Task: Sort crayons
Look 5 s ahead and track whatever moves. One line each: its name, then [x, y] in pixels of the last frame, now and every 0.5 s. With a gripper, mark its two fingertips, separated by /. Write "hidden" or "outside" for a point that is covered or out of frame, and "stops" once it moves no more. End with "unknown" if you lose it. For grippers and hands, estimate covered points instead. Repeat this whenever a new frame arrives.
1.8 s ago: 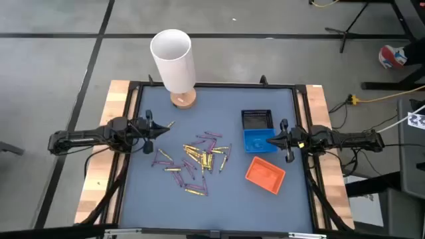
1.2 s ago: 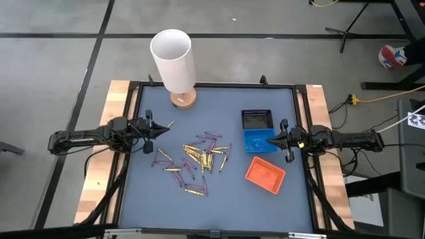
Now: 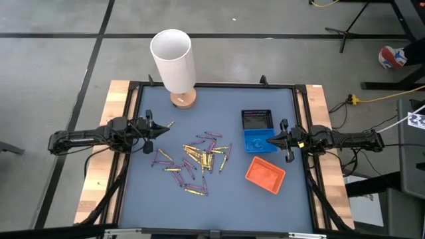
yellow crayon: [167, 127] [167, 127] [167, 127] [167, 127] [167, 127] [167, 127] [167, 127] [168, 127] [173, 125] [189, 120] [215, 113]
robot's left gripper: [170, 130]/[170, 130] [169, 124]/[169, 126] [169, 115]/[171, 121] [171, 120]/[174, 124] [170, 122]/[173, 127] [169, 123]/[172, 127] [170, 126]/[171, 129] [170, 128]/[170, 128] [175, 126]/[175, 126] [186, 119]/[186, 119] [217, 113]/[217, 113]

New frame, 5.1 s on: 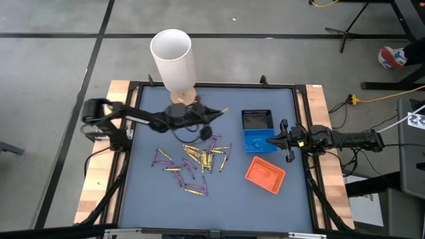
yellow crayon: [220, 112] [247, 117] [254, 119] [256, 124] [256, 125] [254, 121] stops
robot's left gripper: [224, 112]/[224, 113] [249, 117]/[249, 118] [257, 120]/[257, 121] [256, 117]/[257, 120] [256, 113]/[258, 118] [242, 111]/[243, 115] [211, 126]/[212, 131] [200, 141]/[201, 146] [200, 149]/[200, 154] stops
robot's right gripper: [266, 141]/[266, 141] [266, 141]/[266, 141] [266, 141]/[266, 141] [266, 141]/[266, 141] [266, 141]/[266, 141] [267, 137]/[267, 137] [269, 134]/[269, 129] [261, 134]/[261, 127] [237, 145]/[237, 138] [223, 150]/[223, 144] [221, 148]/[221, 141]

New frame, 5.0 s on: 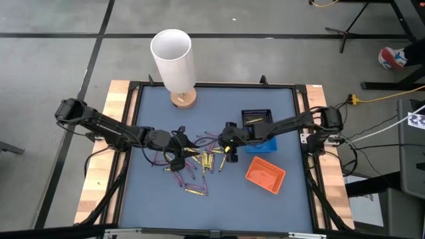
robot's right gripper: [221, 148]/[221, 141] [223, 149]/[223, 143] [224, 149]/[224, 145] [224, 148]/[224, 147] [223, 147]/[223, 146] [234, 144]/[234, 143] [253, 142]/[253, 141] [259, 140]/[259, 139] [262, 139]/[262, 138] [266, 138]/[266, 137] [266, 140]/[266, 139]

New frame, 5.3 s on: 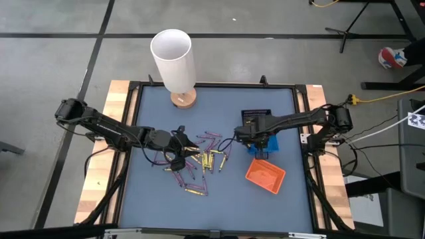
purple crayon: [163, 163] [163, 163] [163, 163] [163, 163] hidden hidden [163, 163] [163, 163] [164, 163] [176, 161] [201, 160]
robot's left gripper: [200, 149]/[200, 153] [200, 149]/[200, 153] [194, 151]/[194, 155] [173, 163]/[174, 167] [165, 162]/[166, 166] [163, 160]/[163, 165] [160, 161]/[161, 165] [161, 162]/[161, 165] [161, 163]/[161, 164] [173, 165]/[173, 165] [203, 160]/[203, 161]

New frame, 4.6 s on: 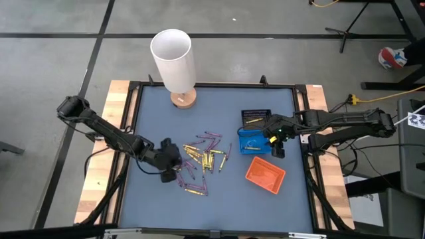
purple crayon: [181, 160] [208, 159] [235, 165] [262, 170] stops
robot's left gripper: [184, 162]/[184, 163] [209, 160]/[209, 160] [244, 161]/[244, 161] [262, 171]/[262, 171] [262, 170]/[262, 172] [262, 168]/[262, 174] [262, 163]/[262, 169] [258, 156]/[258, 161] [240, 150]/[242, 154] [234, 147]/[236, 150] [232, 144]/[234, 148]

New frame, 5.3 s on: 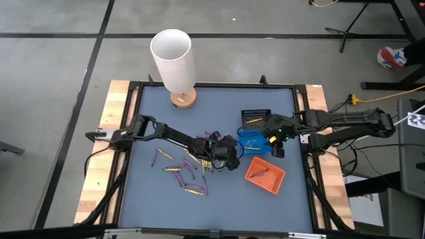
purple crayon: hidden hidden hidden hidden hidden hidden [256, 162] [258, 165] [260, 168] [261, 172] [262, 177]
robot's left gripper: [231, 146]/[234, 149] [229, 147]/[232, 150] [230, 149]/[230, 149] [230, 149]/[230, 150] [233, 153]/[233, 153] [241, 160]/[241, 160] [258, 162]/[259, 163] [261, 167]/[262, 168] [261, 168]/[261, 168] [260, 165]/[261, 170] [258, 158]/[259, 163]

